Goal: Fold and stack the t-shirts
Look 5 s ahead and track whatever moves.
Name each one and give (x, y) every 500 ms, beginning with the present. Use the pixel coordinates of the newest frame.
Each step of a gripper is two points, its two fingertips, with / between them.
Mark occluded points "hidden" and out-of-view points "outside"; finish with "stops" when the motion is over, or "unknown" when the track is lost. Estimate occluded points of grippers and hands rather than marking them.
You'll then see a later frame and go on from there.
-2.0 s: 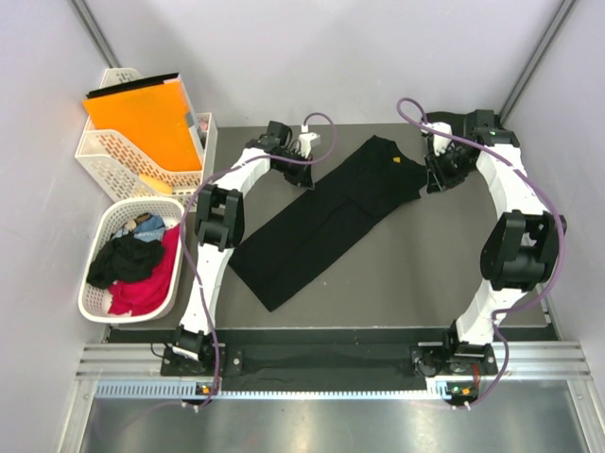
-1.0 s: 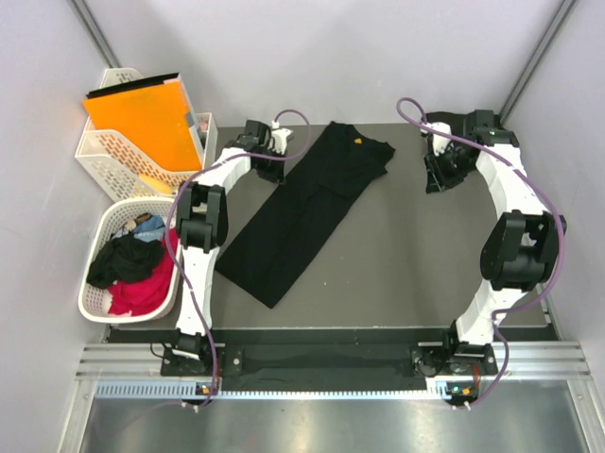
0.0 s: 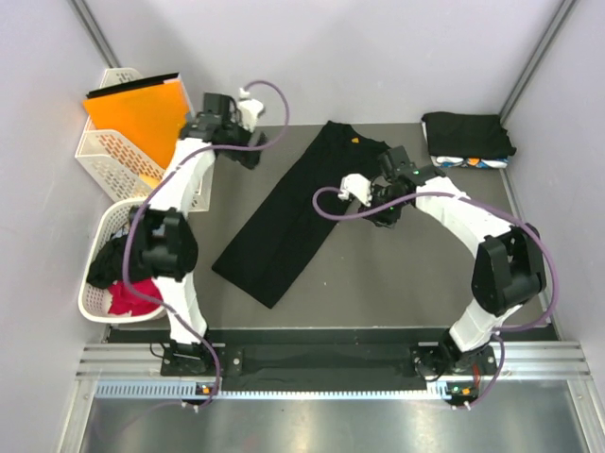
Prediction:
black t-shirt with yellow tag: (300, 211) (300, 211) (300, 211) (300, 211) (300, 211) (308, 217) (325, 227) (331, 229) (338, 230) stops
robot's left gripper: (231, 147)/(256, 162) (163, 118)/(198, 131) (157, 111)/(194, 123) (156, 106)/(194, 118) (151, 95)/(190, 106) (158, 90)/(196, 102) (161, 75)/(199, 86) (171, 73)/(209, 85) (175, 72)/(213, 85) (181, 83)/(217, 96) (195, 111)/(228, 130)
robot's right gripper: (376, 224)/(378, 212) (342, 247)/(337, 234) (312, 278)/(306, 267) (300, 281)/(295, 274) (291, 275)/(291, 275) (310, 282)/(310, 282) (346, 292)/(346, 292) (367, 291)/(367, 291) (374, 288)/(374, 288) (389, 300)/(383, 286) (379, 283)/(376, 266)

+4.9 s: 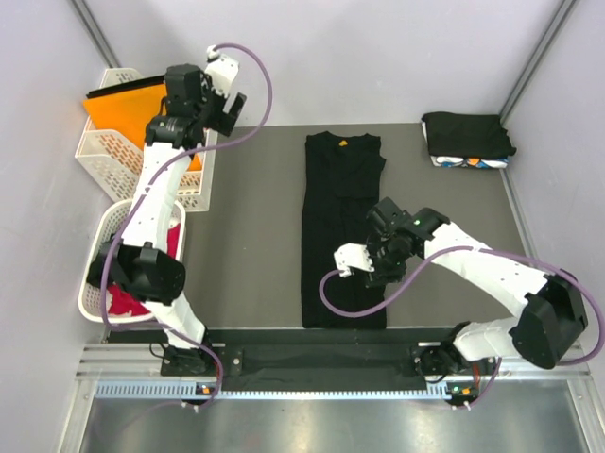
robot's left gripper: (194, 100)/(228, 118) (210, 131)/(238, 155) (224, 160)/(248, 186) (273, 178)/(273, 178) (321, 182)/(321, 182) (318, 188)/(318, 188) (314, 183)/(314, 183) (312, 178)/(312, 178) (310, 182)/(310, 182) (309, 182)/(309, 182) (306, 194)/(306, 194)
robot's right gripper: (383, 282)/(378, 265) (370, 302)/(366, 284) (365, 320)/(359, 300) (360, 312)/(356, 298) (372, 279)/(368, 265) (372, 272)/(368, 258) (367, 269)/(364, 258) (352, 269)/(352, 269) (346, 273)/(346, 273) stops

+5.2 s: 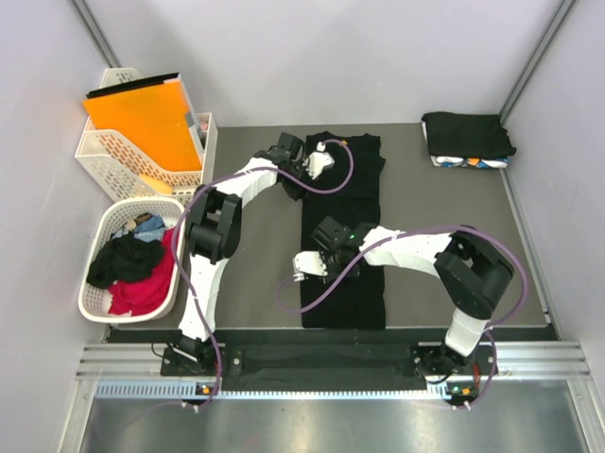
black t-shirt with yellow tag: (342, 231) (342, 231) (342, 231) (342, 231) (342, 231) (342, 231) (342, 234) (342, 237) (340, 233) (339, 220) (341, 213)
robot's left gripper: (305, 198)/(305, 198) (302, 195)/(302, 195) (272, 146)/(277, 151) (244, 160)/(254, 174) (240, 158)/(250, 172) (240, 154)/(251, 169) (240, 147)/(251, 164) (237, 142)/(250, 160) (235, 136)/(248, 155) (235, 143)/(248, 162) (230, 143)/(243, 162)
robot's right gripper: (343, 271)/(343, 271) (343, 271)/(343, 271) (342, 288)/(338, 267) (349, 324)/(343, 298) (343, 336)/(338, 310) (340, 330)/(337, 304) (339, 325)/(337, 307) (338, 322)/(338, 321) (334, 311)/(334, 310) (336, 269)/(335, 268) (340, 250)/(340, 248)

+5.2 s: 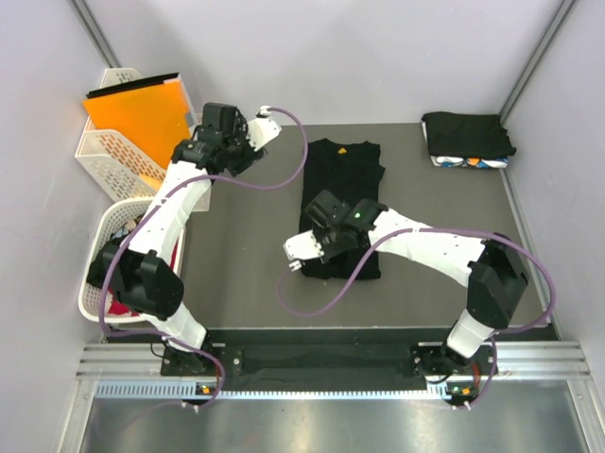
black t-shirt with yellow tag: (341, 210) (341, 205) (341, 203) (340, 201) (340, 198) stops
robot's left gripper: (229, 144)/(242, 162) (228, 145)/(242, 163) (228, 145)/(242, 163) (228, 145)/(242, 163) (228, 146)/(242, 163) (229, 147)/(243, 164) (232, 148)/(247, 165) (233, 149)/(247, 166) (236, 149)/(250, 166) (252, 185)/(262, 202) (271, 190)/(278, 206)
robot's right gripper: (336, 237)/(336, 236) (335, 216)/(335, 215) (329, 206)/(328, 205) (331, 200)/(330, 199) (328, 190)/(328, 189) (333, 195)/(329, 176) (338, 171)/(339, 149) (340, 185)/(339, 161) (340, 184)/(338, 160) (353, 190)/(360, 170) (350, 204)/(358, 187)

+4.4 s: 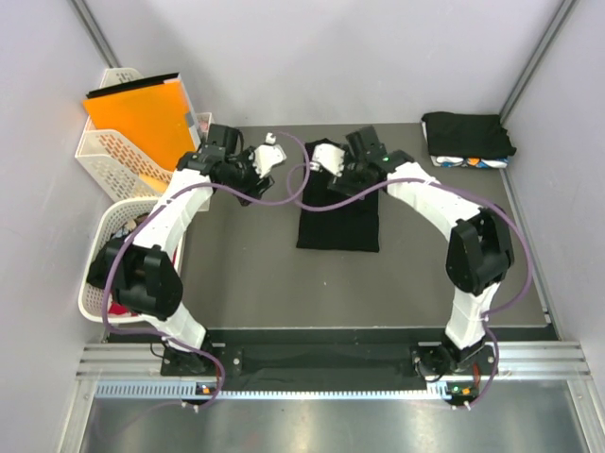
robot's left gripper: (251, 182)/(260, 199) (270, 191)/(278, 206) (271, 188)/(279, 203) (272, 185)/(280, 201) (274, 183)/(282, 199) (275, 178)/(283, 195) (275, 176)/(283, 193) (276, 176)/(284, 193) (292, 184)/(292, 184) (316, 178)/(316, 178) (318, 181)/(318, 181)
robot's right gripper: (351, 188)/(358, 168) (351, 204)/(358, 187) (346, 207)/(352, 195) (350, 194)/(351, 193) (357, 183)/(358, 181) (363, 180)/(365, 177) (372, 181)/(379, 170) (378, 174)/(382, 169) (358, 189)/(358, 189) (368, 185)/(368, 185) (365, 186)/(365, 186)

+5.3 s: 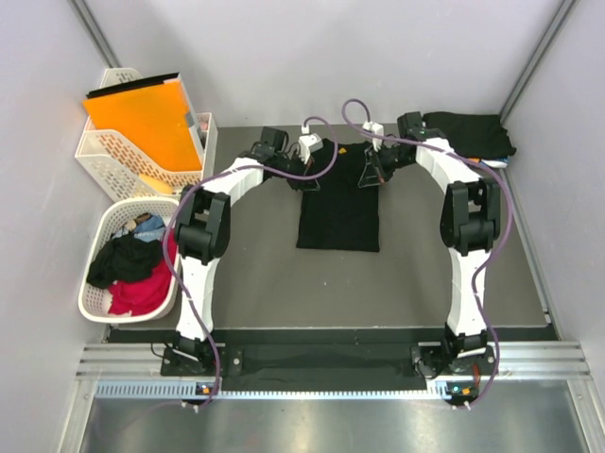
robot's left gripper: (320, 187)/(320, 187) (322, 188)/(322, 188) (317, 188)/(317, 188) (313, 183)/(313, 183) (306, 175)/(306, 175) (306, 173)/(306, 173) (308, 194)/(308, 194) (299, 196)/(299, 196) (289, 191)/(289, 191) (249, 170)/(256, 177) (233, 162)/(245, 172)
robot's right gripper: (360, 185)/(360, 185) (361, 191)/(361, 191) (364, 184)/(364, 184) (367, 181)/(367, 181) (370, 181)/(370, 181) (369, 182)/(369, 182) (368, 182)/(368, 182) (368, 182)/(368, 182) (368, 183)/(368, 183) (363, 201)/(374, 189) (353, 238)/(359, 215)

